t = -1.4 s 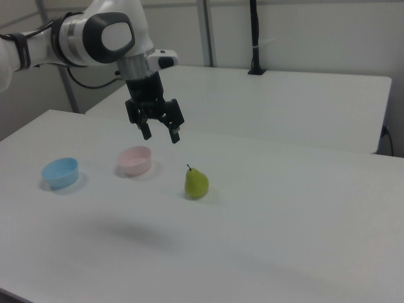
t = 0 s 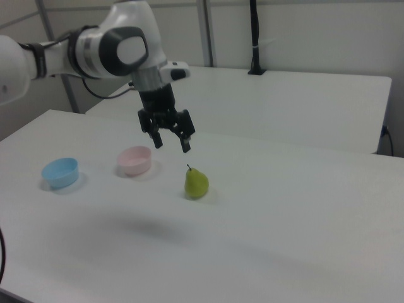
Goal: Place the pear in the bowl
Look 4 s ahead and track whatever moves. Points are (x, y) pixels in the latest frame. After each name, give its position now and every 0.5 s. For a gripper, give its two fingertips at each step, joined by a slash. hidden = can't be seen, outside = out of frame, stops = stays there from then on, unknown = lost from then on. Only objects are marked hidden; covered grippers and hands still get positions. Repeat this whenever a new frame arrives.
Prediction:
green pear: (196, 184) (196, 184) (196, 184) (192, 176) (180, 166) (154, 154) (128, 142) (131, 147) (135, 153)
gripper: (187, 151)/(161, 147) (202, 172)/(178, 169) (207, 181)/(184, 179) (205, 178)/(188, 177) (198, 162)/(183, 160) (169, 144)/(155, 140) (137, 139)/(125, 134) (140, 151)/(128, 147) (146, 144)/(128, 138)

